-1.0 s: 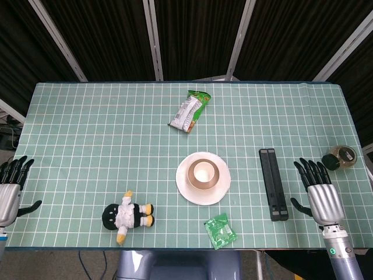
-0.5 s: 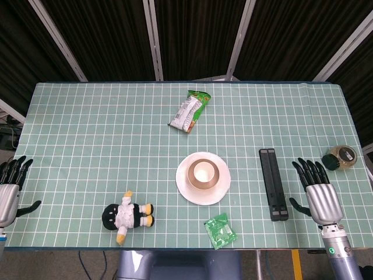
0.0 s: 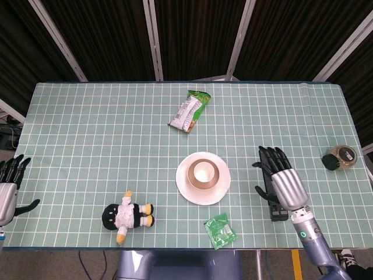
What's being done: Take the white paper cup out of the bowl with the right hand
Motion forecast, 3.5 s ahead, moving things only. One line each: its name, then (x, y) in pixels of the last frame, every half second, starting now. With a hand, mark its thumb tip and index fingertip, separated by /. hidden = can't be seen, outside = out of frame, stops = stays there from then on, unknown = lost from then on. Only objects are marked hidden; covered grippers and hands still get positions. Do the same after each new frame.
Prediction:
white paper cup: (204, 172) (204, 172) (204, 172) (207, 171) (208, 164) (259, 146) (258, 164) (256, 161)
right robot hand: (256, 187)/(253, 165) (217, 187)/(214, 174) (211, 185)/(209, 176) (209, 183)/(209, 179) (211, 176)/(212, 173) (259, 159)/(260, 155) (259, 174)/(259, 171) (257, 179)/(255, 159)

